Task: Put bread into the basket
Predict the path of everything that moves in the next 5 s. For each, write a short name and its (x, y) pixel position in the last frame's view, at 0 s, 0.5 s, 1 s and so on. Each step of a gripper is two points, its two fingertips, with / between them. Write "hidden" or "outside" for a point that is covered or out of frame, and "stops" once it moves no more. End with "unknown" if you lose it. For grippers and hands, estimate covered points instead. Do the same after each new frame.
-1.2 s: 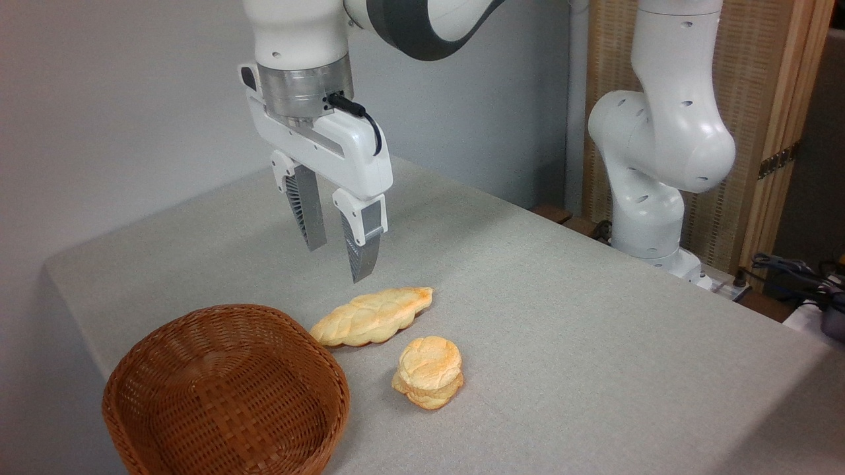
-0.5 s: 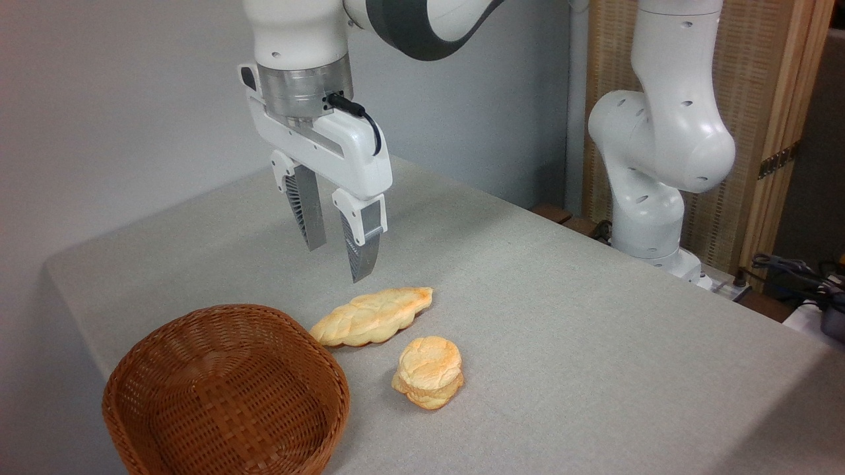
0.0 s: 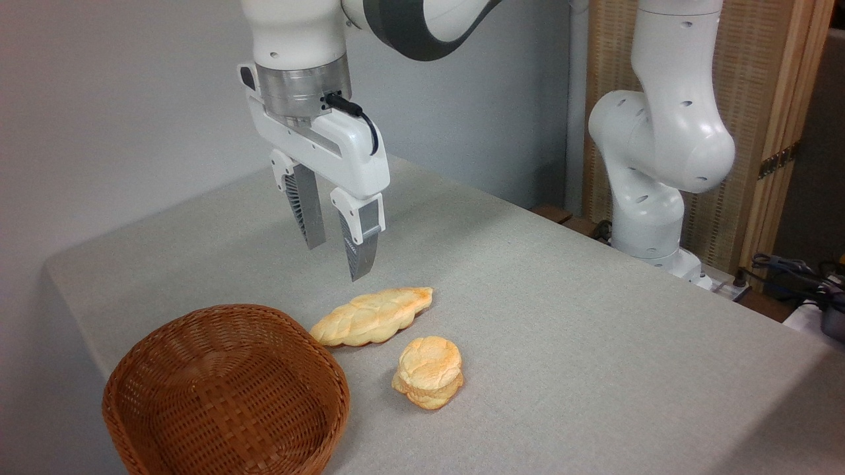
long braided bread: (371, 317) (371, 317) (371, 317) (369, 313) (366, 309) (366, 311) (365, 306) (354, 285) (311, 273) (243, 295) (231, 347)
robot gripper: (316, 247)/(360, 277) (336, 261)/(371, 295) (354, 282)/(381, 320) (356, 298)/(378, 335) (354, 310)/(372, 341) (359, 318)/(369, 336) (358, 310)/(367, 328) (347, 286)/(357, 303) (304, 272)/(317, 289) (231, 293)/(251, 311) (200, 290)/(229, 328)

